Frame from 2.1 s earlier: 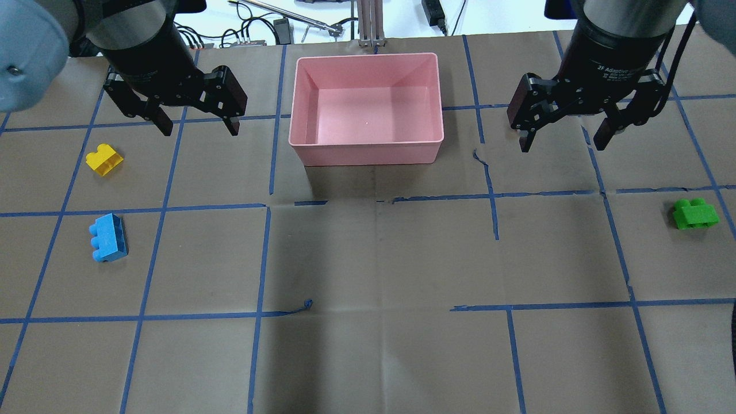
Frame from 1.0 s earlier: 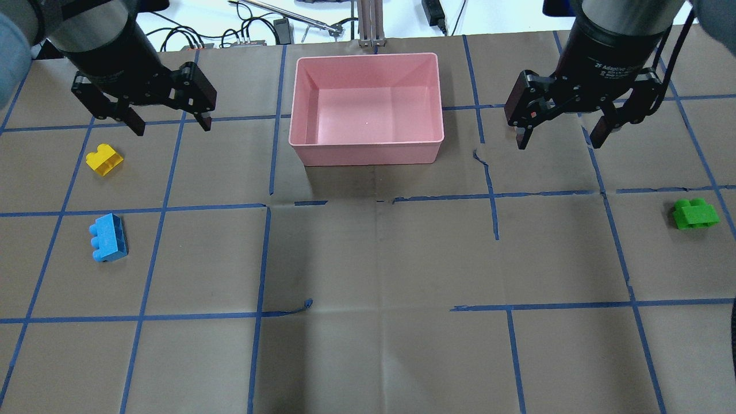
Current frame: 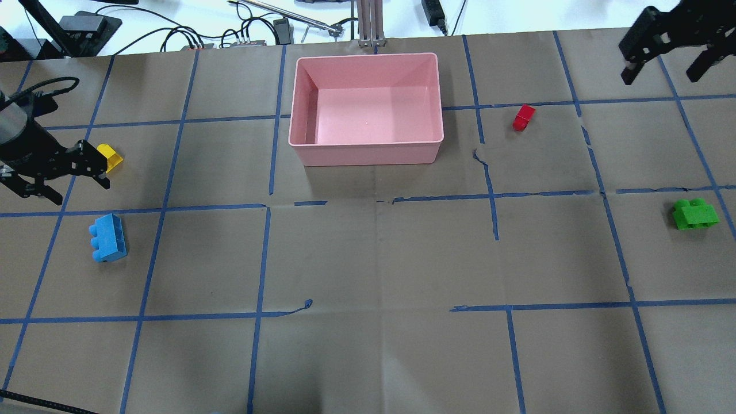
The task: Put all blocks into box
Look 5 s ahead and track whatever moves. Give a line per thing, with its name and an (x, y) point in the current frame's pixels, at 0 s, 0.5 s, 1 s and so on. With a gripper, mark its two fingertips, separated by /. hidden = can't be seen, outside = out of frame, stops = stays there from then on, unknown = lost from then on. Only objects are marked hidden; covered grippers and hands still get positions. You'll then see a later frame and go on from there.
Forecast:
blue block: (108, 238) (108, 238) (109, 238) (111, 238) (113, 226) (138, 188) (196, 139) (277, 115) (334, 120) (334, 129) (333, 132)
green block: (695, 214) (695, 214) (695, 214) (695, 214) (695, 214) (695, 214) (695, 214) (701, 212) (711, 184) (713, 122) (672, 88)
robot's left gripper: (62, 201)/(106, 186) (73, 232)/(112, 219) (86, 242)/(124, 230) (97, 243)/(122, 235) (104, 233)/(111, 231) (124, 188)/(132, 187) (205, 127)/(212, 128) (297, 95)/(303, 97) (318, 95)/(331, 100) (256, 77)/(294, 87) (159, 88)/(194, 99)
robot's right gripper: (634, 83)/(694, 80) outside (729, 157)/outside (688, 187)/(732, 180) (681, 198)/(726, 194) (675, 206)/(720, 205) (678, 213)/(723, 212) (686, 218)/(721, 217) (698, 194)/(733, 191) (696, 122)/(734, 117) (660, 79)/(701, 74)

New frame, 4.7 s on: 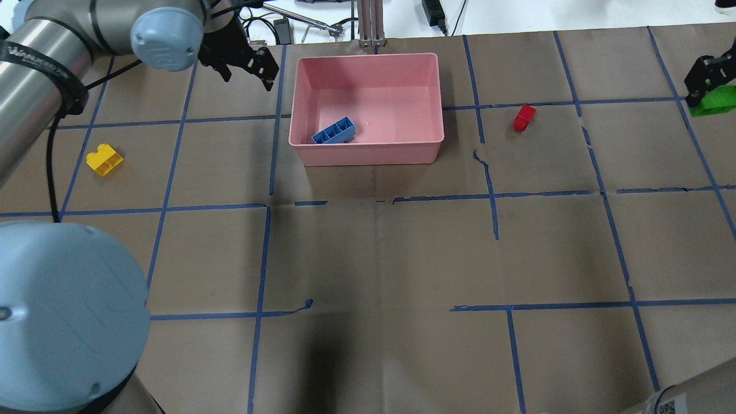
green block: (713, 100) (651, 81) (605, 68) (501, 83) (409, 99) (412, 110) (415, 118) stops
yellow block: (103, 160) (103, 160) (103, 160) (103, 160) (103, 160) (119, 144) (144, 124) (234, 103) (307, 106) (320, 113) (322, 112)
robot's left gripper: (221, 78)/(259, 86) (127, 94)/(157, 110) (81, 115)/(101, 138) (87, 138)/(105, 159) (94, 149)/(109, 166) (98, 150)/(110, 162) (134, 120)/(151, 132) (221, 94)/(246, 99) (301, 106)/(327, 107) (302, 106)/(342, 110) (256, 110)/(303, 112)
robot's right gripper: (688, 100)/(727, 94) (634, 74)/(674, 68) (521, 80)/(558, 75) (417, 86)/(451, 85) (392, 101)/(422, 101) (387, 92)/(427, 92) (419, 68)/(463, 67) (491, 65)/(536, 63) (512, 93)/(552, 102) (506, 111)/(542, 124) (507, 122)/(536, 133)

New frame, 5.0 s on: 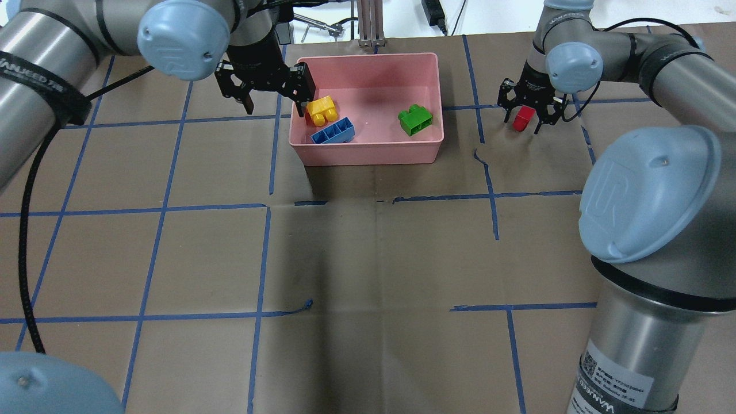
small red block: (523, 117) (527, 107) (498, 97) (450, 86) (398, 90) (381, 93) (375, 87) (380, 92) (385, 105) (397, 105) (396, 111)
robot's left gripper: (254, 111)/(300, 112) (185, 127)/(241, 125) (135, 143)/(198, 136) (128, 149)/(192, 146) (127, 151)/(191, 148) (122, 153)/(188, 149) stops
robot's right gripper: (507, 122)/(536, 133) (515, 122)/(529, 127) (522, 81)/(537, 86) (446, 67)/(463, 70) (383, 105)/(398, 106) (372, 104)/(399, 107) (369, 87)/(411, 92) (372, 98)/(414, 100) (374, 118)/(414, 114) (389, 114)/(428, 106) (396, 109)/(436, 101)

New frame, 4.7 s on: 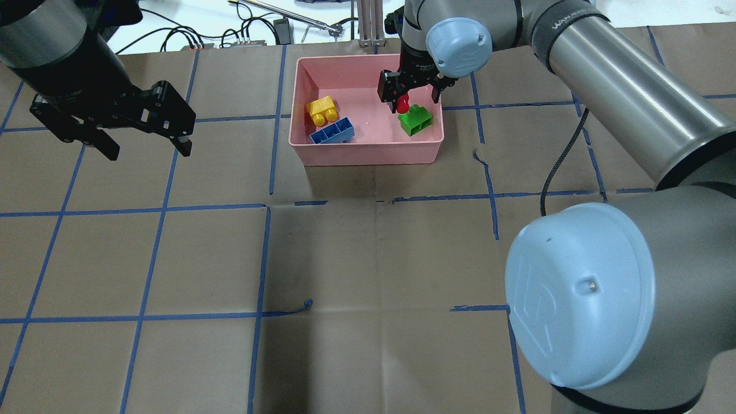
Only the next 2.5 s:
small red block: (403, 102) (393, 116) (384, 130) (375, 143) stops
robot's right gripper: (393, 111)/(432, 103) (397, 108)/(437, 102) (408, 96)/(451, 94) (461, 95)/(513, 95) (510, 142)/(573, 142) (516, 152)/(581, 152)

